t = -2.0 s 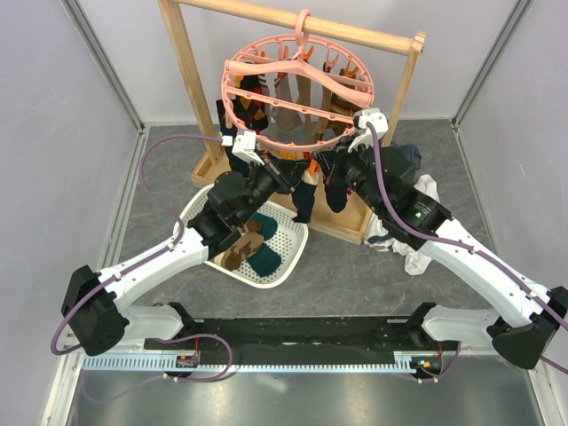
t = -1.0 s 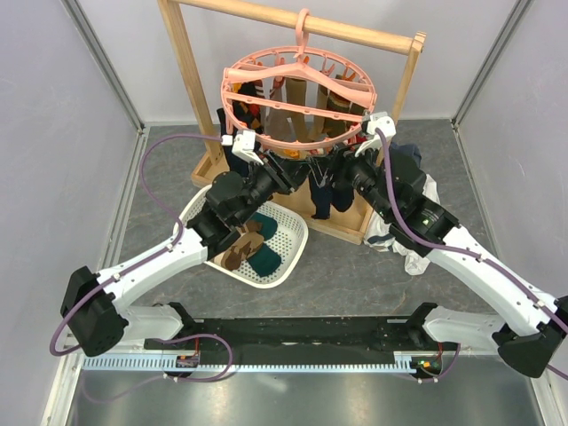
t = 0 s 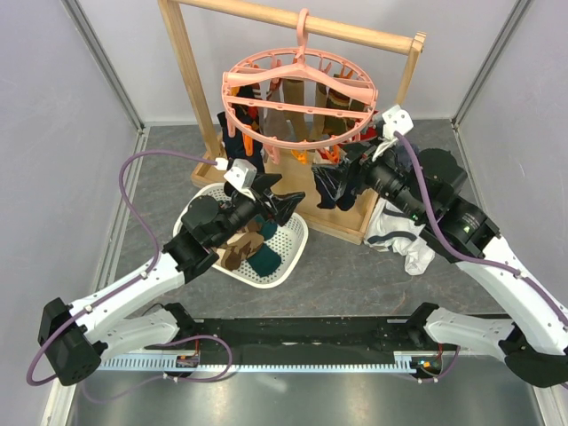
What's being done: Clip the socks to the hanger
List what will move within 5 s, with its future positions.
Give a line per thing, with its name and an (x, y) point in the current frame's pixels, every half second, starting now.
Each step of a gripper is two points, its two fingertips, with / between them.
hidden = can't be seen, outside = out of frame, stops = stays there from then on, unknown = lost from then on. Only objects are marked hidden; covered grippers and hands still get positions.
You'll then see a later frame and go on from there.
robot's left gripper: (282, 175)/(304, 192) (257, 184)/(281, 198) (230, 201)/(256, 209) (229, 205)/(256, 213) (243, 206)/(267, 217) (271, 183)/(293, 202) (295, 165)/(316, 185) (310, 152)/(325, 166) (314, 149)/(326, 159) (320, 152)/(323, 156) (315, 155)/(324, 162)
robot's right gripper: (314, 165)/(342, 146) (293, 176)/(319, 157) (298, 160)/(323, 149) (303, 151)/(319, 146) (313, 148)/(319, 146) (312, 148)/(317, 147) (318, 151)/(327, 149) (318, 151)/(336, 146) (319, 152)/(339, 147) (318, 153)/(338, 147) (320, 157)/(342, 150)

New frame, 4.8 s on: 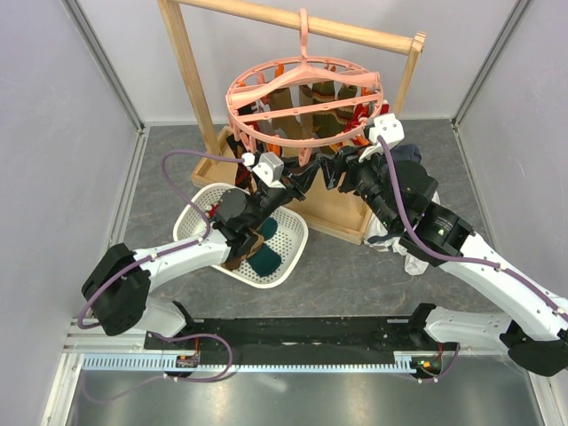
robot's left gripper: (320, 153)/(324, 157) (311, 166)/(324, 178) (314, 170)/(334, 186) (312, 154)/(331, 168) (316, 152)/(328, 162) (321, 155)/(325, 158) (321, 157)/(326, 161) (321, 157)/(326, 160) (323, 158)/(328, 161) (315, 155)/(330, 167) (319, 154)/(332, 169)
robot's right gripper: (319, 155)/(340, 148) (322, 156)/(344, 148) (323, 156)/(346, 148) (328, 155)/(351, 147) (325, 157)/(347, 148) (311, 163)/(332, 152) (313, 160)/(333, 153) (318, 149)/(331, 147) (320, 149)/(325, 148) stops

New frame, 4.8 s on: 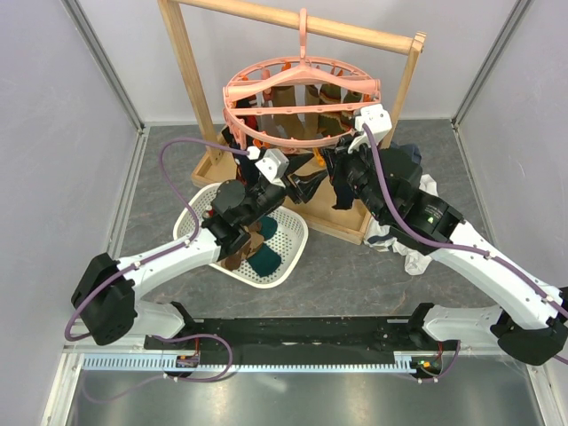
robot's left gripper: (315, 155)/(329, 169) (324, 155)/(333, 167) (328, 158)/(332, 163) (326, 158)/(330, 163) (324, 157)/(329, 161) (324, 156)/(329, 160) (297, 163)/(321, 180) (249, 225)/(276, 228) (225, 231)/(249, 235) (237, 216)/(256, 228) (248, 223)/(258, 231)
robot's right gripper: (324, 147)/(325, 147) (320, 149)/(321, 149) (318, 151)/(325, 149) (315, 156)/(336, 150) (309, 153)/(329, 148) (321, 150)/(321, 150) (325, 149)/(325, 149) (327, 150)/(327, 150) (327, 152)/(327, 152) (331, 152)/(331, 152) (333, 151)/(333, 151)

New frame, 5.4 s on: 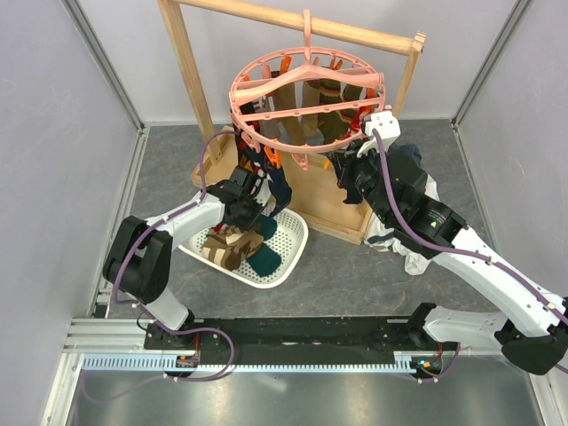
brown striped sock: (229, 249) (220, 243) (228, 234) (242, 229) (285, 234) (300, 215) (299, 202) (301, 198) stops
robot's left gripper: (249, 226)/(249, 226) (229, 201)/(229, 201) (213, 178)/(213, 178) (240, 193)/(240, 193) (297, 206)/(297, 206) (313, 187)/(313, 187) (308, 173)/(308, 173) (311, 172)/(311, 172) (309, 170)/(309, 170) (308, 166)/(308, 166) (309, 165)/(309, 165)
robot's right gripper: (333, 152)/(333, 152) (333, 152)/(333, 152) (329, 153)/(329, 153) (326, 153)/(326, 153) (323, 154)/(323, 154) (323, 154)/(323, 154) (321, 155)/(321, 155) (319, 155)/(319, 155) (315, 156)/(315, 156) (312, 156)/(312, 156) (306, 165)/(319, 153)

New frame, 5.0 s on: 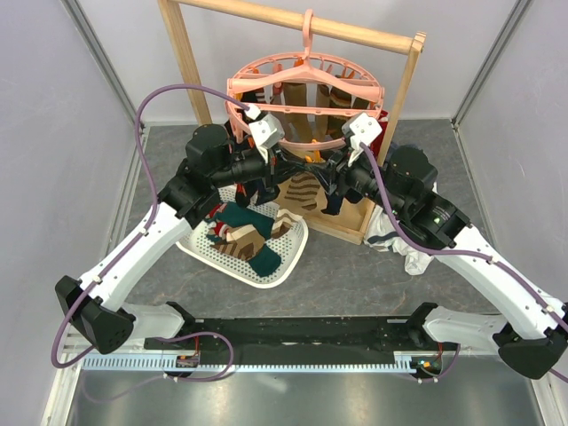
brown striped sock: (298, 195) (305, 197) (301, 190) (308, 192) (310, 193) (309, 193) (312, 193) stops
robot's left gripper: (309, 165)/(309, 165) (296, 152)/(306, 170) (264, 161)/(283, 181) (269, 163)/(287, 178) (287, 154)/(301, 167) (296, 155)/(301, 161) (299, 158)/(304, 162) (308, 159)/(314, 163) stops
robot's right gripper: (307, 164)/(319, 153) (305, 173)/(329, 151) (314, 164)/(343, 145) (318, 162)/(349, 146) (321, 162)/(352, 146) (321, 164)/(351, 148) (322, 160)/(352, 145) (312, 163)/(338, 155) (315, 156)/(339, 152) (318, 151)/(340, 147) (313, 150)/(328, 148)

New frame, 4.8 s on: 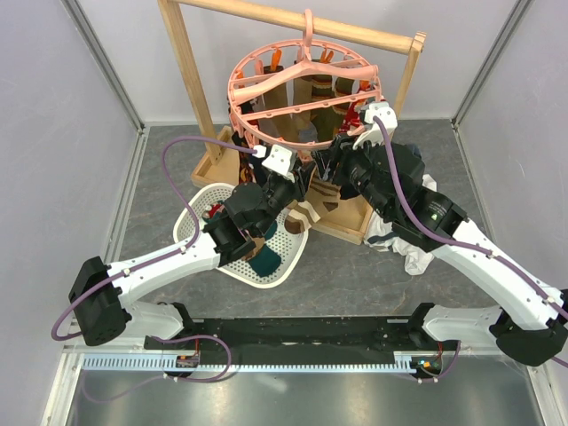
robot's left gripper: (308, 158)/(315, 161) (307, 157)/(313, 160) (305, 157)/(312, 159) (308, 160)/(315, 163) (308, 162)/(315, 165) (297, 162)/(312, 175) (311, 163)/(325, 176) (318, 163)/(320, 166) (314, 163)/(317, 166) stops
robot's right gripper: (314, 151)/(330, 148) (312, 150)/(327, 148) (313, 157)/(326, 154) (306, 153)/(319, 151) (312, 153)/(312, 153) (319, 152)/(319, 152) (317, 153)/(317, 153) (317, 152)/(317, 152) (315, 155)/(335, 151) (299, 163)/(323, 156) (297, 159)/(311, 155)

